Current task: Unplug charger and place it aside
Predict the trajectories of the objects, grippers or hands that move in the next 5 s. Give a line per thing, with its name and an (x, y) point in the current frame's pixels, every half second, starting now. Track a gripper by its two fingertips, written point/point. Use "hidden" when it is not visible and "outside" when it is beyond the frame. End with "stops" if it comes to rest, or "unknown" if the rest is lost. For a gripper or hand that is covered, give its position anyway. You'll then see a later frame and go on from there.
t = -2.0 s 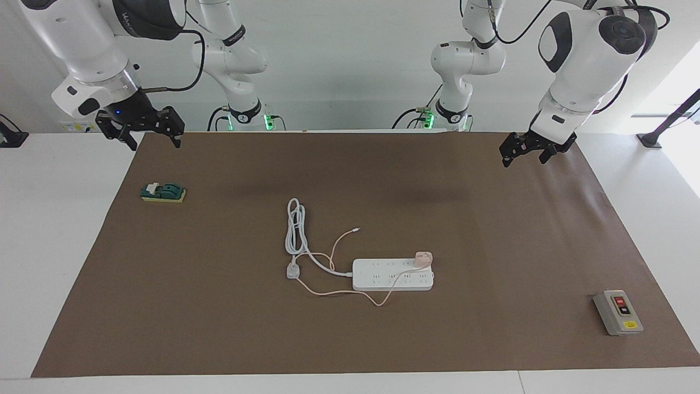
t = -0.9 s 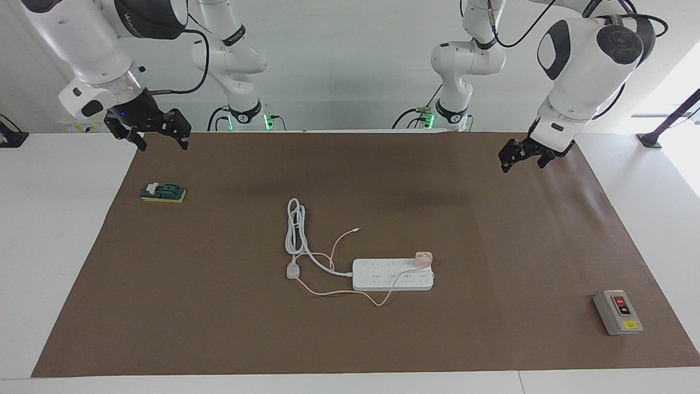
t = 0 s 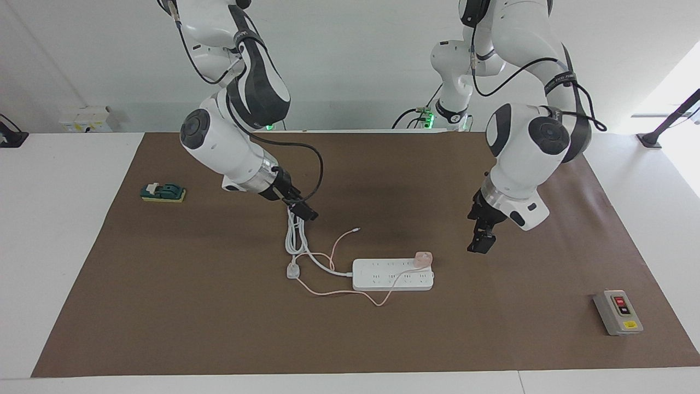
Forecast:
robot's left gripper: (474, 248)/(475, 219) (450, 269)/(441, 239) (441, 274)/(432, 244) (434, 273)/(425, 243) (426, 271)/(419, 242) (425, 269)/(418, 240) (422, 268)/(416, 240) (425, 267)/(419, 247) (425, 266)/(422, 256) stops
robot's right gripper: (297, 196)/(313, 216) (339, 219)/(348, 245) (350, 236)/(356, 265) (358, 252)/(363, 282) (364, 253)/(370, 282) (364, 256)/(370, 285) (362, 261)/(368, 289) stops

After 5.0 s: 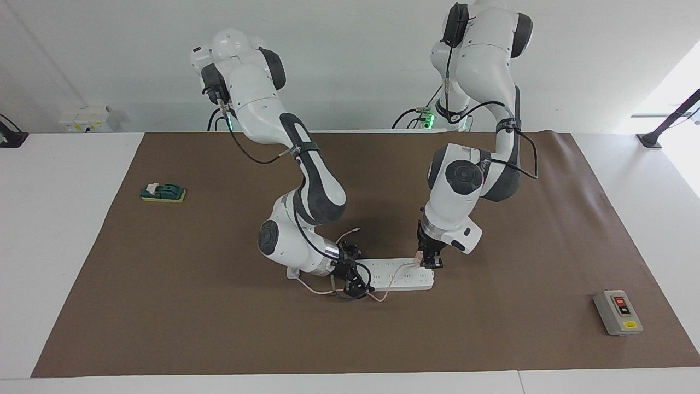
pink charger: (423, 258) (434, 247) (446, 242) (492, 227) (520, 212) (519, 210) (519, 215) stops
robot's left gripper: (425, 266)/(422, 255) (438, 254)/(434, 243) (455, 250)/(454, 238) (492, 231)/(498, 222) (521, 211)/(531, 207) (513, 210)/(522, 208) (522, 203)/(546, 198) (550, 193)/(577, 187) (564, 190)/(595, 185) (542, 162)/(576, 158) (528, 162)/(563, 160)
robot's right gripper: (365, 262)/(371, 289) (365, 262)/(371, 289) (365, 262)/(371, 289) (365, 262)/(371, 289) (365, 262)/(371, 289) (367, 261)/(373, 289) (368, 259)/(375, 287) (367, 248)/(373, 278) (326, 227)/(333, 258) (250, 207)/(264, 232) (206, 202)/(230, 218)

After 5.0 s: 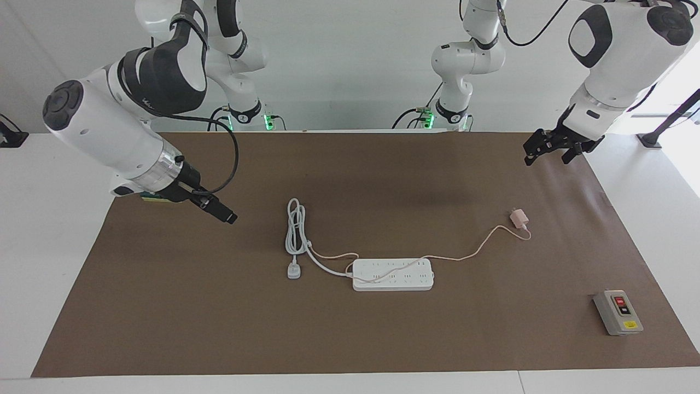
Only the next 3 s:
robot's left gripper: (530, 162)/(565, 160) (517, 159)/(552, 158) (512, 159)/(547, 157) stops
robot's right gripper: (208, 202)/(231, 219) (169, 204)/(207, 206) (128, 172)/(171, 168) (134, 151)/(175, 146) (132, 149)/(173, 144) stops

